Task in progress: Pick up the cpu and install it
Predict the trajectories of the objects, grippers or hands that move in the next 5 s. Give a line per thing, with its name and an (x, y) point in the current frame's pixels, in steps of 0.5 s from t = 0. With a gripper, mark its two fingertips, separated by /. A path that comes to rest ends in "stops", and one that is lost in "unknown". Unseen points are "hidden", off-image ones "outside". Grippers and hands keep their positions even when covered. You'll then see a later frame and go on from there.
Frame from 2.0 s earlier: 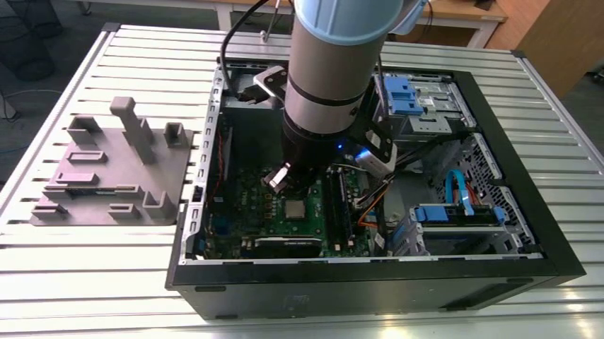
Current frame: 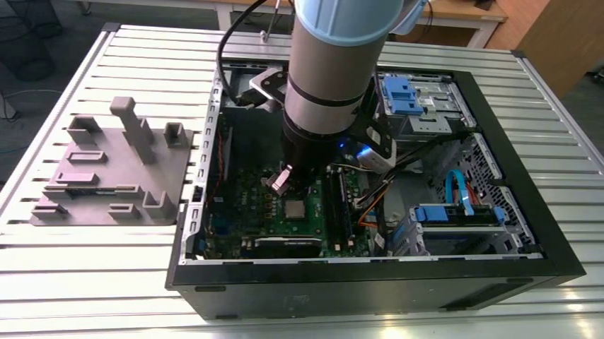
gripper: (302, 196)/(302, 197) (302, 197)/(302, 197) (304, 197)/(304, 197) (309, 194)/(308, 195) (313, 189)/(313, 190) (318, 184)/(318, 184) stops

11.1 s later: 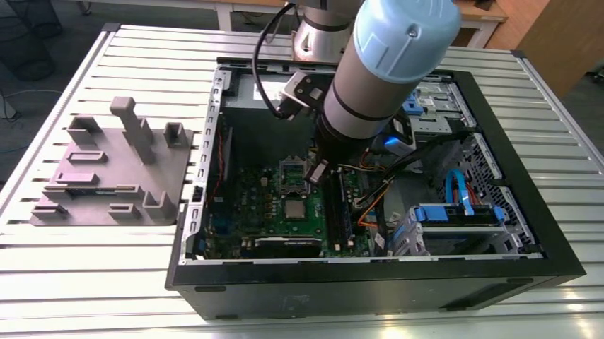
gripper: (322, 174)/(322, 174) (323, 174)/(323, 174) (323, 173)/(323, 173) (323, 173)/(323, 173) (323, 172)/(322, 173) (322, 171)/(322, 171) (322, 168)/(322, 169) (323, 168)/(322, 168) (323, 166)/(323, 166) stops

